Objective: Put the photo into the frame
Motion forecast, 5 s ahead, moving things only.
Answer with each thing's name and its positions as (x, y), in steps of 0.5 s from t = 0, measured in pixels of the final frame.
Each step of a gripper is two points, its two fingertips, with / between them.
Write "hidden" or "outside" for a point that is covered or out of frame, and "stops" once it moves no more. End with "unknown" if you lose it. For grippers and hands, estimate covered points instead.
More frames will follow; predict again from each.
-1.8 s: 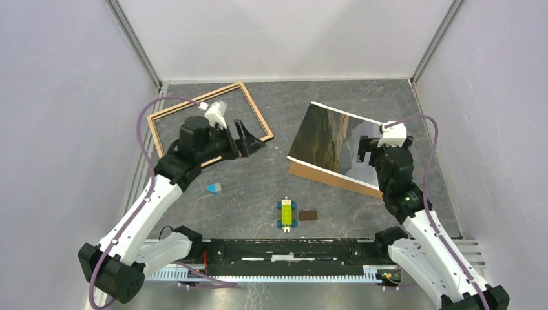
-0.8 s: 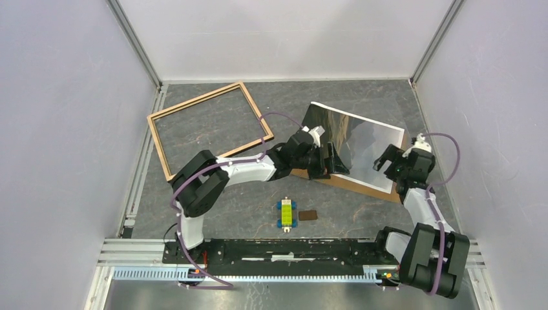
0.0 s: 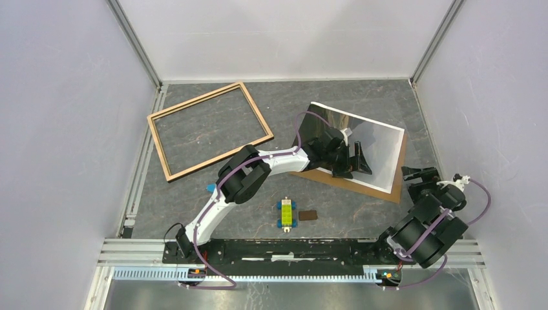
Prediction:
wooden picture frame: (209, 129) (209, 129) (209, 129) (209, 129) (209, 129) (209, 129) (209, 129) (209, 129) (209, 129) (214, 130) (219, 134)
clear plastic sheet: (349, 144) (350, 142) (352, 139) (354, 137) (354, 137) (351, 138) (354, 134) (359, 129) (361, 123) (363, 119) (370, 111)
robot's left gripper: (353, 178)/(371, 174) (352, 178)/(370, 173) (351, 178)/(369, 174) (350, 178)/(368, 174) (349, 176)/(367, 172) (349, 176)/(366, 171) (340, 170)/(359, 169) (275, 149)/(296, 149) (249, 135)/(269, 127) (267, 137)/(286, 131) (279, 156)/(298, 153)
robot's right gripper: (402, 167)/(409, 183) (402, 160)/(404, 172) (400, 156)/(401, 165) (393, 152)/(394, 160) (382, 154)/(384, 161) (375, 155)/(376, 160) (378, 151)/(378, 151) (382, 152)/(382, 152) (395, 132)/(395, 132) (400, 129)/(400, 129) (406, 119)/(406, 119)

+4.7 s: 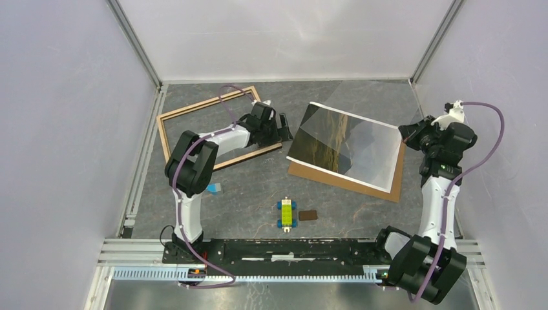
clear plastic sheet: (364, 118) (374, 107) (352, 92) (274, 103) (256, 124) (259, 131) (258, 137) (254, 138) (242, 133) (230, 131) (226, 132)
robot's left gripper: (274, 144)/(293, 139) (275, 149)/(295, 147) (225, 116)/(249, 119) (182, 119)/(209, 121) (200, 118)/(228, 122) (224, 127)/(252, 133) (215, 131)/(243, 136) (209, 130)/(237, 133) stops
robot's right gripper: (401, 127)/(401, 127) (408, 108)/(408, 108) (360, 44)/(360, 44) (260, 70)/(260, 70) (283, 118)/(283, 118) (286, 122)/(291, 126) (287, 134)/(293, 137) (284, 139)/(284, 139) (275, 129)/(275, 129) (255, 114)/(255, 114) (253, 117)/(253, 117)

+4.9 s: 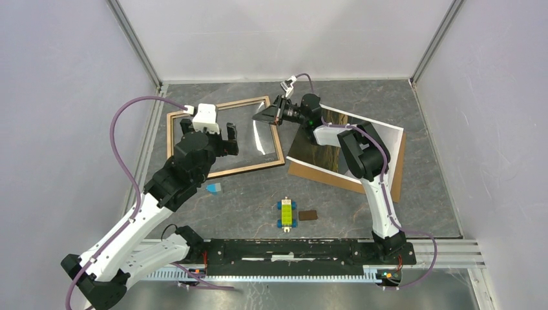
robot's right gripper: (253, 118)/(253, 118) (249, 111)/(249, 111) (238, 107)/(238, 107) (241, 121)/(241, 121) (253, 125)/(253, 125) (253, 128)/(253, 128) (254, 126)/(254, 126) (257, 129)/(257, 129) stops

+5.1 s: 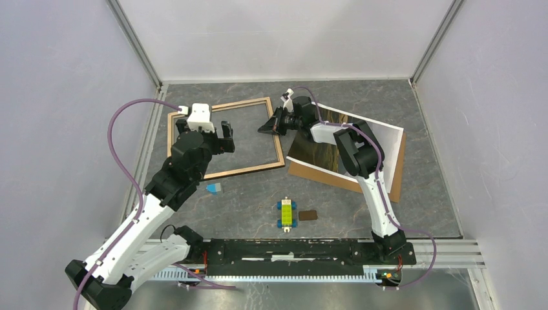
robot's left gripper: (203, 127)/(230, 128) (203, 127)/(230, 128) (203, 127)/(230, 128) (203, 127)/(230, 128) (202, 127)/(229, 127) (200, 126)/(227, 127) (199, 126)/(227, 126) (226, 128)/(250, 132) (284, 142)/(304, 141) (288, 148)/(310, 148) (287, 153)/(308, 151)
robot's right gripper: (260, 130)/(260, 130) (261, 130)/(261, 130) (260, 130)/(260, 130) (259, 128)/(262, 129) (261, 129)/(267, 131) (267, 128)/(274, 129) (267, 129)/(275, 129) (314, 131)/(331, 125) (348, 168)/(365, 169) stops

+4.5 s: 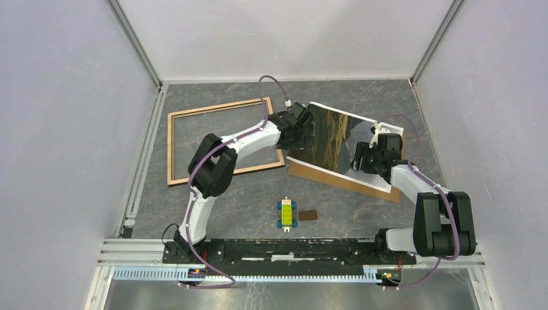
landscape photo with white back: (348, 146) (349, 146) (351, 146) (354, 146) (355, 146) (334, 143) (162, 84) (166, 104) (207, 128) (226, 137) (222, 141)
robot's left gripper: (288, 148)/(309, 149) (287, 153)/(308, 151) (292, 153)/(301, 149) (301, 150)/(306, 147) (308, 145)/(309, 145) (288, 135)/(288, 135) (118, 100)/(118, 100) (192, 111)/(192, 111) (259, 127)/(259, 127) (262, 138)/(262, 138) (254, 141)/(254, 141)
robot's right gripper: (351, 165)/(367, 167) (349, 165)/(363, 167) (347, 165)/(361, 166) (347, 164)/(361, 166) (346, 164)/(360, 165) (351, 158)/(367, 159) (349, 144)/(366, 144) (343, 146)/(360, 146) (343, 149)/(359, 148) stops

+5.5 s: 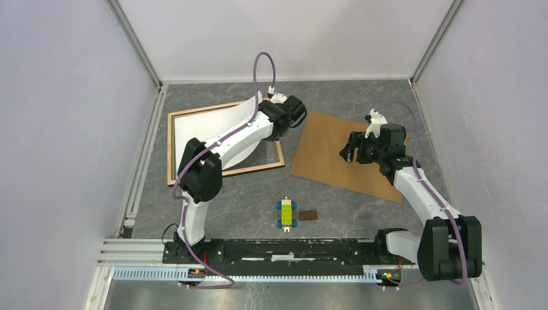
brown backing board: (352, 155) (352, 155) (352, 155) (352, 155) (352, 155) (352, 155) (352, 155) (353, 151) (354, 145) (347, 136) (316, 119)
robot's left gripper: (258, 136)/(258, 136) (251, 138)/(251, 138) (246, 138)/(260, 142) (250, 138)/(275, 140) (292, 144)/(313, 143) (296, 144)/(317, 146) (292, 151)/(313, 152) (299, 155)/(316, 150) (312, 131)/(314, 126) (316, 142)/(317, 141) (304, 133)/(305, 133)
robot's right gripper: (340, 153)/(356, 152) (340, 153)/(356, 152) (340, 153)/(356, 152) (341, 155)/(357, 154) (353, 157)/(370, 159) (384, 163)/(401, 171) (394, 168)/(411, 177) (390, 165)/(406, 174) (391, 163)/(407, 172) (383, 161)/(398, 169) (382, 162)/(398, 170)

